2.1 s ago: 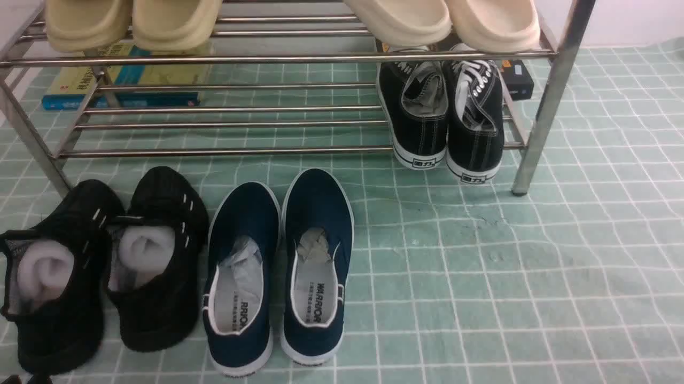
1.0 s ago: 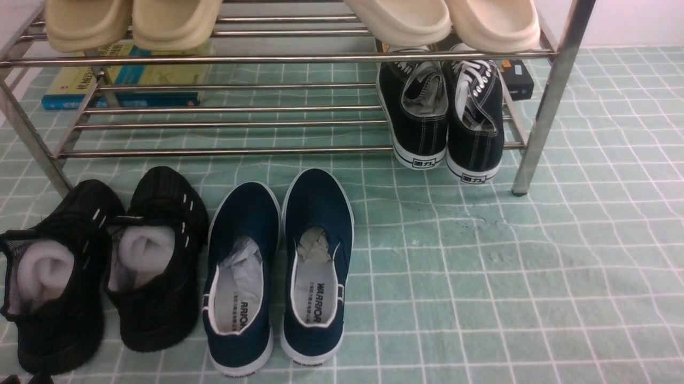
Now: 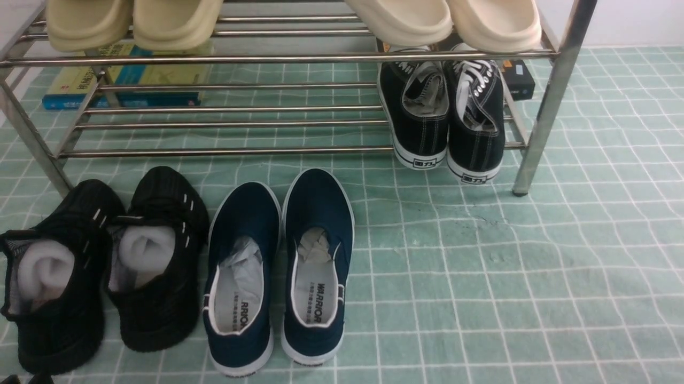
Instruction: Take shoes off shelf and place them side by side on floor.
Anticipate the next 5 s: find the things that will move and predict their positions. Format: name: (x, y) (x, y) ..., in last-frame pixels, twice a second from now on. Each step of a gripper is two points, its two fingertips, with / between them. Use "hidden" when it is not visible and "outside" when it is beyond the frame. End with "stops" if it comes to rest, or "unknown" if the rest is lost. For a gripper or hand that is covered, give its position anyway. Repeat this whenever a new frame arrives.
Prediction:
black canvas sneaker with white laces: (413, 107) (413, 107) (413, 107) (413, 107) (413, 107) (413, 107) (428, 132) (417, 164) (406, 195) (403, 218) (401, 230)
robot's right gripper: outside (673, 309)/(674, 310) (483, 180)/(495, 178) (373, 131)/(405, 113) (388, 126)/(417, 103) (390, 137)/(416, 116) (421, 150)/(422, 149) (398, 204)/(400, 203) (398, 229)/(400, 228) (393, 249)/(395, 248) (384, 260)/(386, 259)

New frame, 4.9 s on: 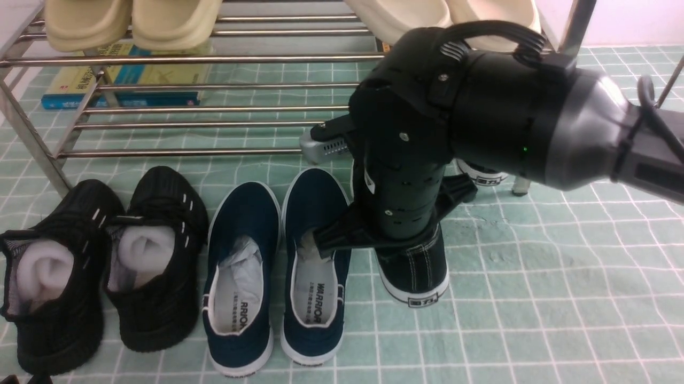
black canvas sneaker with white laces: (401, 224) (401, 256) stops
black canvas sneaker with white laces: (481, 116) (481, 116) (481, 116) (481, 116) (481, 116) (480, 117) (479, 118) (482, 129) (499, 185) (515, 240) (494, 241)
robot's right gripper: (388, 255)/(391, 254) (377, 281)/(379, 280) (392, 228)/(396, 226) (367, 297)/(378, 292) (394, 214)/(414, 206) (471, 144)/(491, 136) (446, 135)/(480, 114) (456, 154)/(467, 148) (501, 229)/(504, 227) (505, 275)/(508, 274) (473, 268)/(477, 268)

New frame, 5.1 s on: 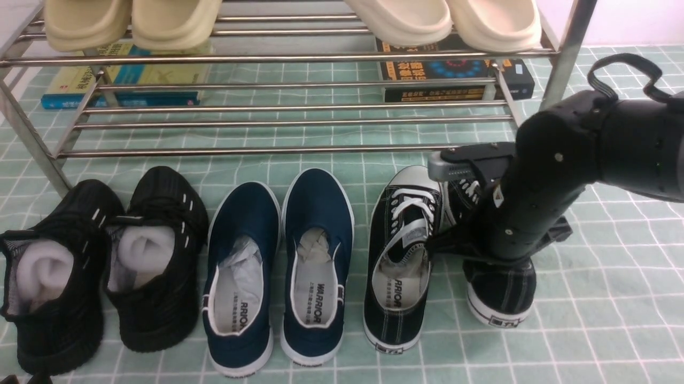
robot's right gripper: (467, 273)/(474, 272) (491, 258)/(513, 249) (681, 314)/(681, 314) outside outside outside outside outside outside stops

